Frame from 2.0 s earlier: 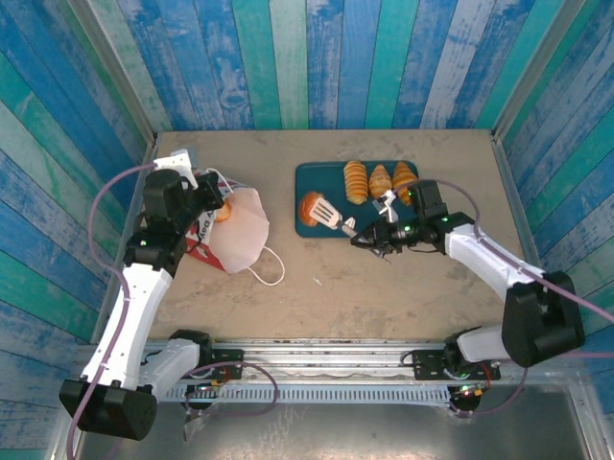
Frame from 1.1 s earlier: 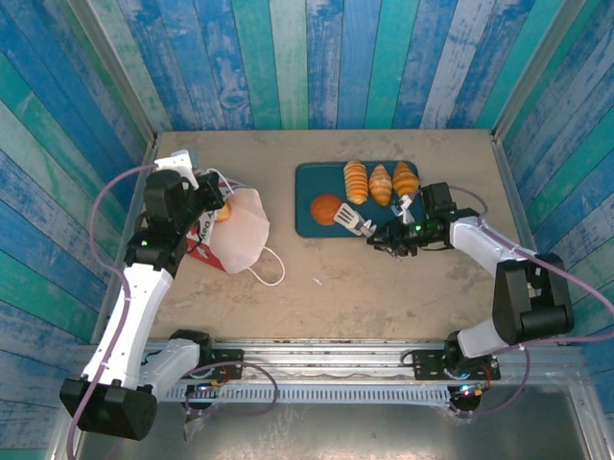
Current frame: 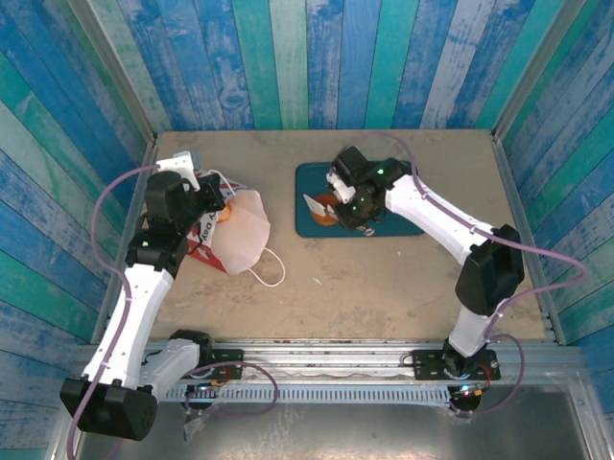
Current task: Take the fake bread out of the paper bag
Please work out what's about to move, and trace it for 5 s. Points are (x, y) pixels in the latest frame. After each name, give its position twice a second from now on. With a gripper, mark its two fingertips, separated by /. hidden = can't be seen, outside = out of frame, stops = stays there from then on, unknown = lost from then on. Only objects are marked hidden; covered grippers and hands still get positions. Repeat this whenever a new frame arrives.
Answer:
round brown bun: (326, 209) (348, 211) (370, 214) (391, 217) (397, 217) (402, 217) (405, 217) (406, 217) (407, 218) hidden (407, 218)
robot's left gripper: (218, 176)/(218, 176) (218, 176)/(218, 176) (218, 176)/(218, 176) (219, 176)/(219, 176) (218, 176)/(218, 176) (218, 176)/(219, 176) (219, 176)/(219, 176) (219, 176)/(219, 176) (220, 176)/(220, 176) (219, 177)/(219, 177) (209, 185)/(209, 185)
robot's right gripper: (342, 225)/(355, 217) (341, 224)/(354, 217) (357, 232)/(367, 227) (400, 232)/(411, 230) (408, 231)/(421, 228) (410, 233)/(424, 231) (413, 235)/(427, 232) (411, 233)/(426, 230) (403, 224)/(417, 221) (335, 243)/(344, 233) (288, 282)/(293, 271)

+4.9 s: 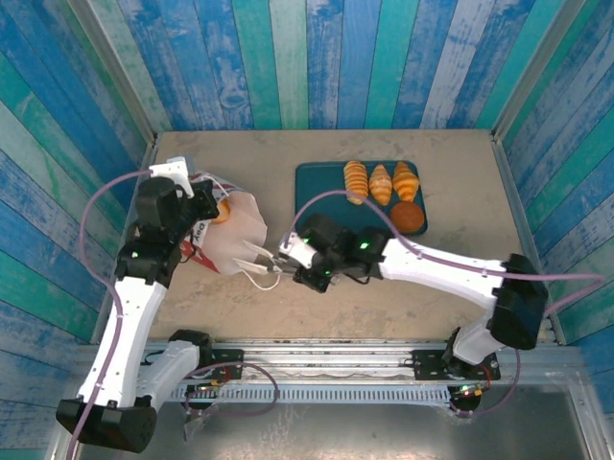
rectangular orange pastry: hidden hidden (182, 240) hidden hidden hidden (206, 237) (223, 246) (222, 243) stops
robot's right gripper: (296, 278)/(301, 267) (258, 281)/(263, 270) (240, 266)/(247, 255) (231, 258)/(239, 247) (222, 251)/(230, 241) (226, 255)/(232, 247) (239, 259)/(244, 254) (275, 276)/(283, 268) (286, 265)/(292, 254) (272, 256)/(278, 245) (272, 258)/(276, 251)

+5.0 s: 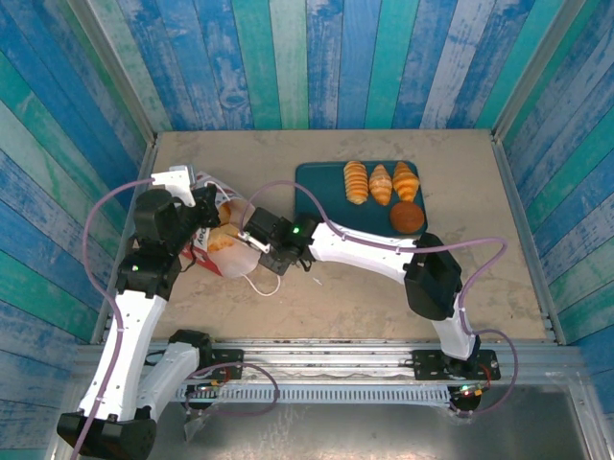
rectangular orange pastry: (221, 239) (221, 236) (267, 231) (314, 227) (342, 222) (341, 220) (341, 219) (342, 219) (355, 219) (368, 219) (374, 219)
robot's left gripper: (215, 187)/(215, 187) (217, 181)/(217, 181) (226, 177)/(226, 177) (221, 175)/(221, 175) (219, 175)/(219, 175) stops
robot's right gripper: (272, 258)/(276, 251) (281, 256)/(286, 250) (321, 251)/(327, 246) (379, 246)/(386, 243) (381, 246)/(390, 243) (376, 231)/(387, 227) (340, 228)/(350, 221) (344, 232)/(353, 225) (361, 228)/(367, 221) (375, 229)/(380, 222) (382, 226)/(389, 219)

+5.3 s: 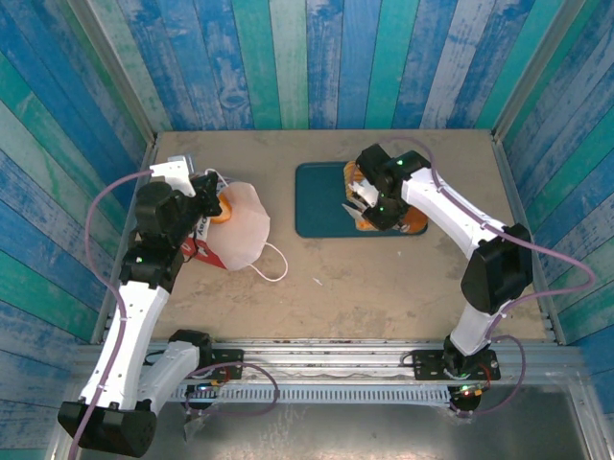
robot's left gripper: (216, 174)/(216, 174) (216, 174)/(216, 174) (216, 174)/(216, 174) (216, 174)/(217, 174) (216, 174)/(216, 174) (216, 175)/(216, 175) (215, 176)/(215, 176) (204, 182)/(204, 182) (208, 181)/(208, 181) stops
robot's right gripper: (380, 227)/(386, 221) (379, 227)/(386, 220) (380, 226)/(387, 219) (379, 223)/(386, 217) (368, 211)/(376, 204) (321, 255)/(325, 246) (284, 262)/(288, 252) (269, 259)/(275, 248) (256, 251)/(263, 239) (254, 250)/(262, 238) (250, 247)/(258, 235)

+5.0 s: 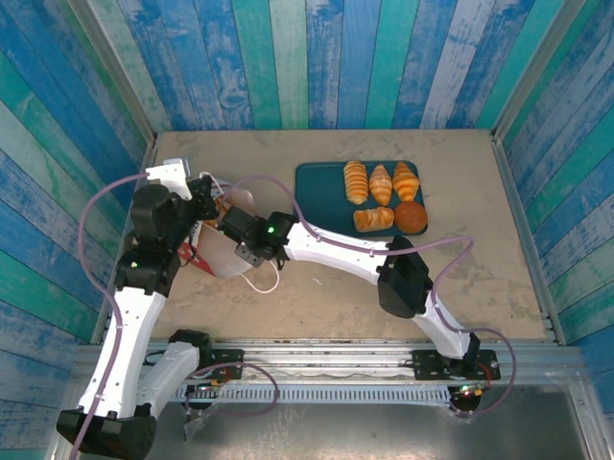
oval golden loaf: (215, 212) (215, 212) (220, 214) (226, 217) (237, 226) (246, 234) (246, 234) (245, 235) (248, 233) (261, 229) (294, 217)
robot's left gripper: (210, 178)/(210, 178) (210, 178)/(210, 178) (212, 178)/(212, 178) (219, 176)/(219, 176) (226, 181)/(226, 181) (232, 184)/(232, 184) (236, 192)/(236, 192) (237, 196)/(237, 196) (238, 190)/(238, 190) (238, 186)/(238, 186) (234, 184)/(234, 184)
robot's right gripper: (250, 247)/(258, 235) (249, 249)/(257, 238) (250, 249)/(257, 241) (257, 249)/(265, 242) (276, 257)/(284, 249) (286, 260)/(295, 250) (282, 259)/(289, 247) (279, 255)/(285, 246) (292, 254)/(299, 246) (304, 260)/(311, 253) (347, 252)/(355, 247)

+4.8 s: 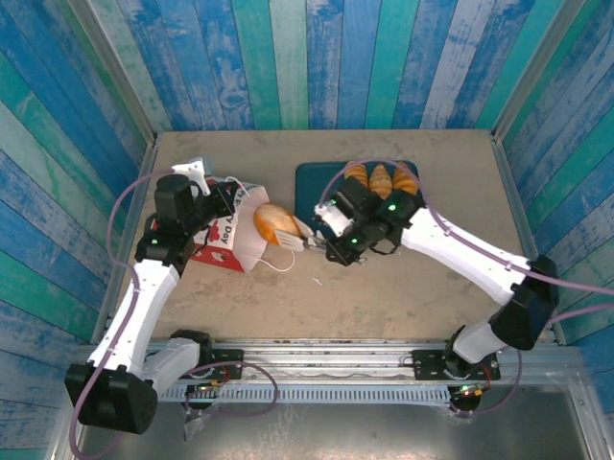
oval golden loaf: (276, 224) (321, 207) (320, 208) (318, 210) (317, 204) (317, 196) (317, 188) stops
robot's right gripper: (328, 257)/(336, 251) (358, 245)/(367, 241) (344, 244)/(357, 240) (349, 226)/(360, 218) (339, 222)/(351, 215) (332, 207)/(343, 207) (324, 199)/(336, 200) (320, 197)/(334, 199) (321, 203)/(333, 205) (322, 198)/(334, 201) (320, 195)/(334, 199)

